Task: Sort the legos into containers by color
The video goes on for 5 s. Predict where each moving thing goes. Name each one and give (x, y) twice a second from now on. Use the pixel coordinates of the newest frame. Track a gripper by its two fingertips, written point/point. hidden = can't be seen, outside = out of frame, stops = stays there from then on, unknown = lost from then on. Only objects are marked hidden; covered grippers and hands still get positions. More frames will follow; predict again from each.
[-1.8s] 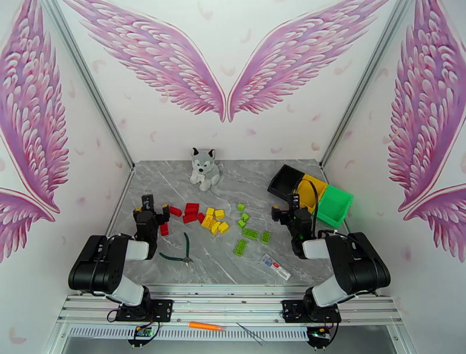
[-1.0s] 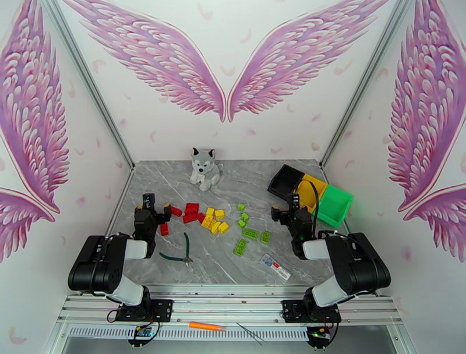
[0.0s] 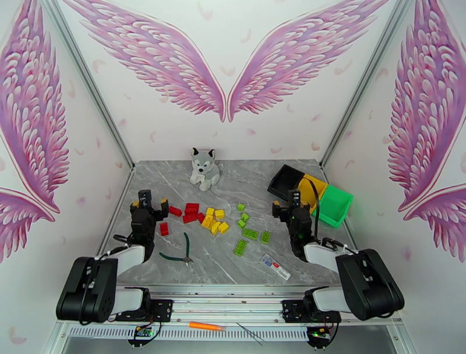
black bin: (285, 182) (285, 182) (285, 182) (285, 182) (283, 183) (280, 183) (256, 186) (235, 188) (232, 190) (232, 189) (232, 185)
yellow bin: (309, 194) (309, 194) (309, 194) (308, 194) (306, 194) (303, 194) (278, 196) (258, 197) (255, 198) (255, 196) (255, 193)
green bin: (333, 205) (333, 205) (333, 205) (333, 205) (330, 205) (328, 205) (303, 205) (283, 205) (280, 205) (280, 203) (280, 200)
left gripper: (135, 202)/(165, 200) (154, 205)/(182, 202) (178, 209)/(203, 209) (210, 216)/(235, 231) (210, 214)/(236, 230) (210, 211)/(237, 229) (208, 210)/(235, 227) (205, 210)/(233, 225) stops
right gripper: (277, 202)/(306, 203) (271, 205)/(298, 206) (269, 203)/(292, 205) (281, 186)/(296, 189) (284, 187)/(294, 189) (287, 189)/(291, 190) (261, 190)/(266, 192) (240, 192)/(244, 193) (238, 192)/(242, 193) (239, 190)/(243, 191) (239, 187)/(245, 189)

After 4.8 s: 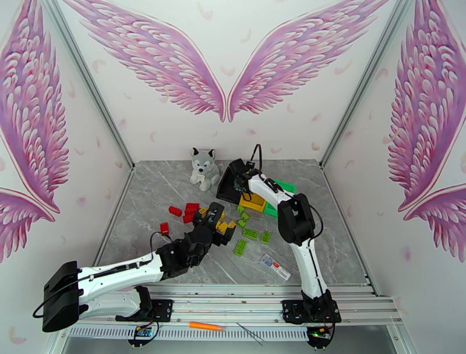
left gripper: (203, 211)/(232, 224) (203, 211)/(232, 224) (203, 211)/(232, 224) (196, 212)/(223, 219) (186, 213)/(212, 214) (182, 212)/(209, 212) (192, 219)/(216, 225) (192, 216)/(217, 224) (198, 212)/(222, 219) (203, 211)/(227, 217) (203, 208)/(228, 213)
right gripper: (240, 187)/(244, 189) (238, 188)/(247, 189) (237, 188)/(250, 190) (242, 219)/(261, 222) (235, 247)/(256, 249) (228, 251)/(248, 254) (231, 250)/(244, 253) (236, 249)/(246, 252) (257, 222)/(267, 224) (267, 205)/(280, 207) (261, 206)/(280, 208)

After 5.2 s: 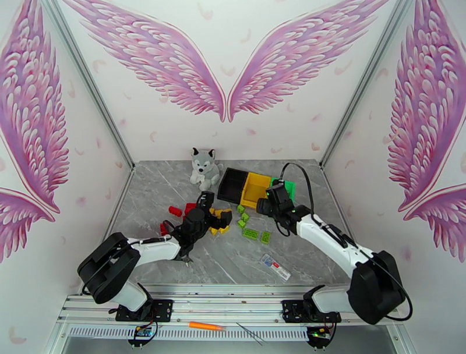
medium green lego brick: (266, 237) (266, 237) hidden hidden hidden hidden (280, 198) (283, 200) (283, 200) (283, 200) hidden
left gripper: (203, 207)/(228, 211) (203, 206)/(228, 210) (203, 206)/(228, 209) (205, 207)/(230, 211) (213, 208)/(238, 218) (222, 210)/(247, 226) (212, 209)/(237, 221) (201, 208)/(226, 213) (198, 208)/(222, 212) (200, 207)/(225, 214) (214, 209)/(239, 219)
right gripper: (258, 206)/(280, 209) (260, 224)/(279, 227) (258, 234)/(276, 237) (260, 235)/(272, 238) (267, 220)/(276, 223) (274, 194)/(287, 196) (263, 199)/(282, 201) (245, 220)/(265, 222) (236, 232)/(255, 231) (239, 233)/(258, 231) (258, 219)/(272, 219)

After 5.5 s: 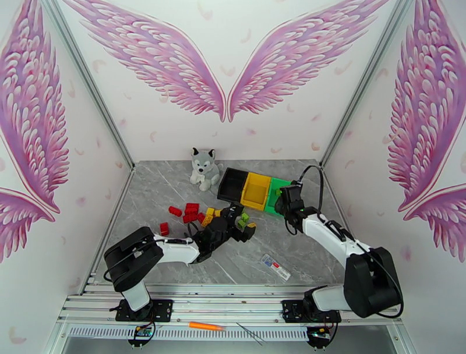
small green lego brick: (242, 223) hidden (242, 223) hidden hidden hidden hidden (280, 205) hidden hidden hidden
left gripper: (227, 211)/(253, 225) (224, 207)/(249, 218) (210, 207)/(234, 213) (195, 209)/(220, 212) (190, 209)/(215, 211) (198, 208)/(222, 212) (218, 206)/(243, 215) (225, 205)/(249, 217) (211, 207)/(235, 214) (199, 209)/(223, 213) (191, 210)/(216, 213)
right gripper: (277, 205)/(287, 208) (273, 191)/(288, 194) (254, 203)/(273, 205) (238, 221)/(257, 221) (237, 225)/(250, 224) (245, 219)/(254, 219) (266, 204)/(274, 205) (272, 193)/(286, 195) (255, 199)/(273, 201) (242, 209)/(259, 209) (236, 216)/(252, 214)

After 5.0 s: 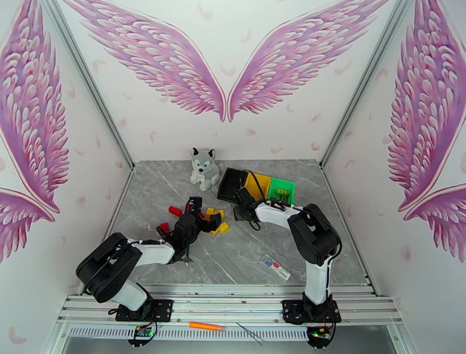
left gripper: (191, 210)/(216, 213) (194, 211)/(218, 213) (217, 207)/(242, 216) (229, 205)/(254, 219) (224, 206)/(249, 218) (207, 209)/(232, 216) (192, 211)/(217, 214) (190, 211)/(214, 215) (189, 211)/(214, 216) (192, 212)/(217, 216) (198, 211)/(222, 218)
right gripper: (236, 216)/(252, 214) (240, 216)/(248, 216) (264, 207)/(273, 208) (276, 194)/(284, 196) (272, 188)/(288, 191) (249, 198)/(267, 200) (232, 208)/(249, 207) (233, 210)/(248, 209) (235, 211)/(245, 210) (238, 213)/(247, 212) (248, 209)/(257, 209)

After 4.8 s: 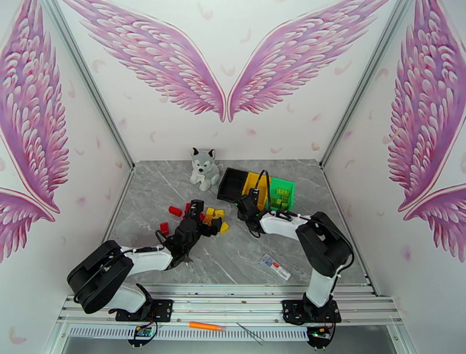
yellow lego brick: (224, 227) (224, 227) (224, 227) hidden hidden hidden hidden hidden hidden hidden (256, 189)
left gripper: (194, 212)/(218, 217) (203, 211)/(228, 219) (209, 210)/(234, 219) (197, 209)/(222, 215) (184, 208)/(210, 210) (177, 207)/(202, 207) (188, 206)/(214, 208) (200, 205)/(225, 210) (208, 205)/(233, 210) (202, 205)/(226, 209) (185, 208)/(210, 209)
right gripper: (240, 214)/(249, 213) (259, 202)/(268, 203) (271, 196)/(280, 197) (252, 211)/(262, 207) (232, 225)/(244, 217) (219, 234)/(231, 223) (230, 218)/(242, 212) (242, 203)/(252, 200) (250, 190)/(260, 190) (245, 191)/(263, 189) (229, 208)/(248, 206)

